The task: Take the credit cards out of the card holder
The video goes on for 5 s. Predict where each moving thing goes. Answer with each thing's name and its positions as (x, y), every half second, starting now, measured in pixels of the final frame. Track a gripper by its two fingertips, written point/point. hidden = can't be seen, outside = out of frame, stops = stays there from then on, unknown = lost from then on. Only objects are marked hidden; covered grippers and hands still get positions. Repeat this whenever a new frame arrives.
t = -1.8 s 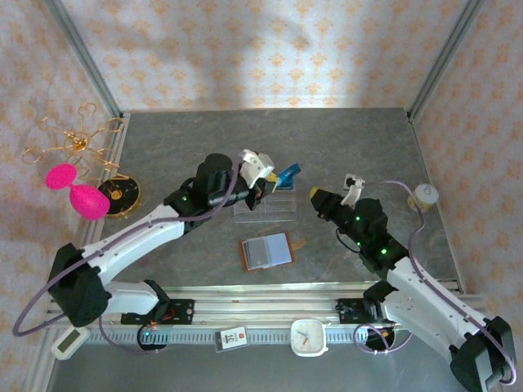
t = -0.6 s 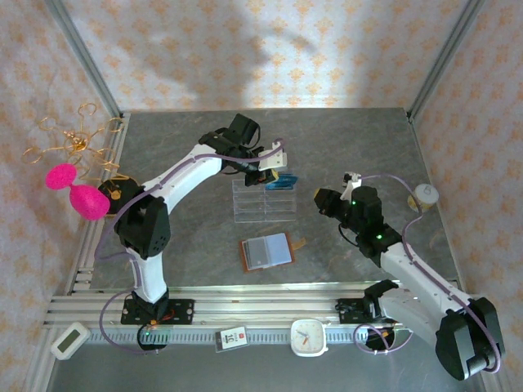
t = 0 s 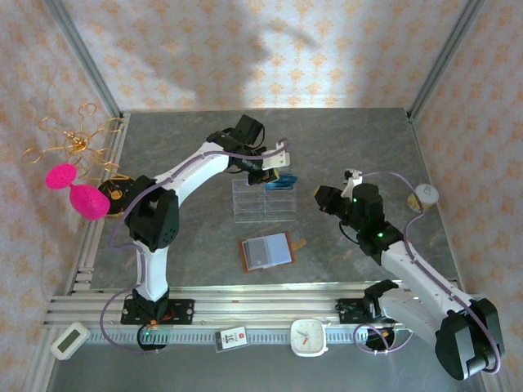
robot's left gripper: (277, 177)/(277, 177) (275, 175)/(275, 175) (275, 168)/(276, 173) (267, 155)/(273, 165) (236, 205)/(243, 208) (231, 220)/(234, 220) (227, 228)/(234, 228) (224, 230)/(230, 231) (242, 244)/(242, 244) (264, 245)/(264, 245) (262, 237)/(262, 237)
robot's right gripper: (317, 188)/(319, 189) (317, 189)/(320, 189) (316, 188)/(320, 190) (275, 221)/(283, 220) (250, 251)/(259, 246) (259, 247)/(259, 247) (251, 248)/(259, 245) (253, 249)/(254, 248) (256, 249)/(256, 249) (264, 242)/(271, 241) (272, 240)/(277, 239)

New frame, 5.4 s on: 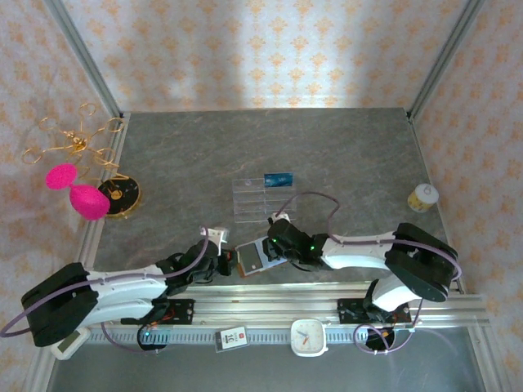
black credit card: (251, 257) (255, 253) (256, 253) (256, 253) (257, 253) (258, 253) (260, 254) (262, 253) (264, 253) stops
brown leather card holder: (262, 254) (267, 253) (267, 253) (268, 253) (268, 253) (269, 253) (270, 253) (271, 253) (273, 252) stops
robot's left gripper: (238, 254)/(238, 254) (238, 242)/(238, 242) (247, 246)/(247, 246) (251, 244)/(251, 244) (249, 247)/(249, 247) (249, 247)/(249, 247) (248, 247)/(248, 247) (254, 252)/(254, 252) (251, 249)/(251, 249) (265, 250)/(265, 250) (260, 250)/(260, 250)
robot's right gripper: (266, 244)/(269, 243) (279, 247)/(283, 247) (257, 245)/(260, 245) (262, 248)/(264, 248) (264, 250)/(267, 250) (266, 250)/(266, 250) (271, 249)/(271, 249) (272, 250)/(272, 250) (274, 246)/(280, 247) (275, 243)/(281, 243) (277, 247)/(282, 247)

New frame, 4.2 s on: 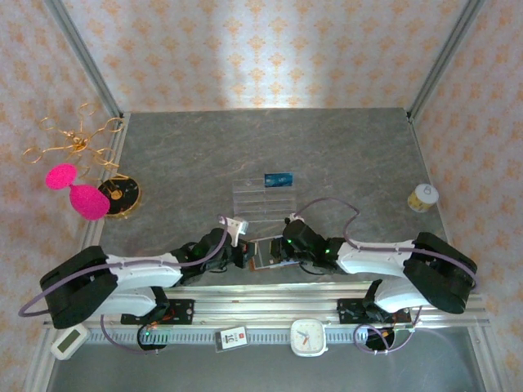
black credit card: (266, 252) (267, 252) (268, 252) (268, 252) (271, 251) (274, 251) (278, 247) (284, 241) (279, 224) (272, 205) (265, 192)
robot's left gripper: (256, 245)/(256, 245) (265, 249)/(265, 249) (260, 250)/(260, 250) (259, 249)/(259, 249) (257, 248)/(257, 248) (269, 248)/(269, 248) (268, 251)/(268, 251) (265, 250)/(265, 250) (264, 214)/(268, 216) (255, 198)/(259, 201) (250, 196)/(253, 198)
robot's right gripper: (273, 246)/(279, 247) (277, 243)/(282, 244) (276, 249)/(280, 249) (276, 249)/(277, 250) (282, 250)/(282, 250) (284, 250)/(284, 250) (279, 248)/(283, 249) (285, 243)/(285, 243) (288, 218)/(288, 218) (280, 192)/(280, 192) (272, 195)/(272, 195)

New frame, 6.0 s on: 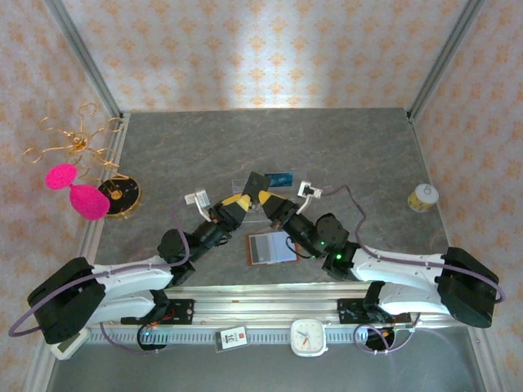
black credit card: (255, 190) (249, 188) (257, 175) (256, 173) (253, 172) (252, 174) (253, 177) (252, 177) (251, 177) (249, 181) (248, 182)
robot's left gripper: (247, 195)/(248, 197) (244, 193)/(244, 193) (250, 176)/(250, 176) (246, 164)/(246, 164) (243, 171)/(243, 171) (247, 177)/(247, 177) (248, 175)/(248, 175) (247, 176)/(247, 176) (246, 175)/(246, 175) (244, 164)/(246, 169) (248, 149)/(251, 154)
robot's right gripper: (262, 192)/(262, 192) (257, 190)/(258, 190) (296, 193)/(300, 193) (306, 201)/(309, 201) (307, 200)/(310, 201) (306, 197)/(308, 198) (306, 197)/(308, 197) (307, 196)/(310, 197) (306, 197)/(309, 197) (303, 198)/(309, 199) (268, 226)/(276, 224)

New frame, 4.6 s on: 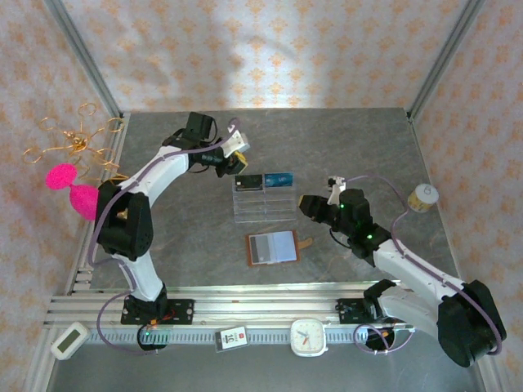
robot's left gripper: (244, 160)/(246, 165) (247, 162)/(251, 167) (234, 202)/(236, 203) (247, 227)/(247, 227) (270, 243)/(270, 243) (266, 225)/(266, 225) (243, 229)/(243, 229) (244, 234)/(244, 234) (258, 249)/(258, 249) (278, 248)/(278, 248) (250, 254)/(250, 254)
robot's right gripper: (301, 198)/(308, 200) (260, 235)/(268, 232) (258, 243)/(268, 239) (266, 242)/(266, 242) (274, 236)/(283, 236) (279, 236)/(288, 235) (257, 257)/(265, 253) (260, 254)/(260, 254) (266, 246)/(271, 245) (280, 239)/(286, 240) (262, 248)/(268, 247)

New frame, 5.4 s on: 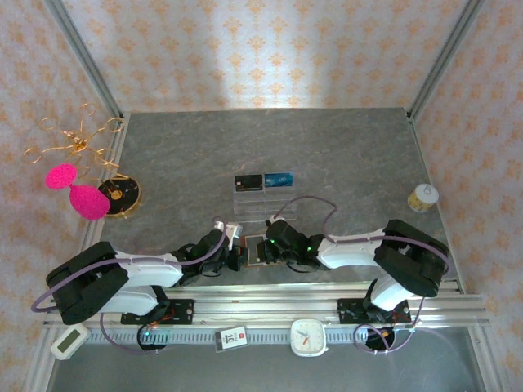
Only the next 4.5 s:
robot's right gripper: (260, 249)/(266, 249) (263, 247)/(268, 246) (264, 240)/(267, 240) (264, 245)/(266, 245) (270, 247)/(270, 247) (265, 249)/(267, 249) (264, 250)/(266, 251) (266, 250)/(266, 250) (271, 247)/(274, 247) (270, 245)/(275, 245)

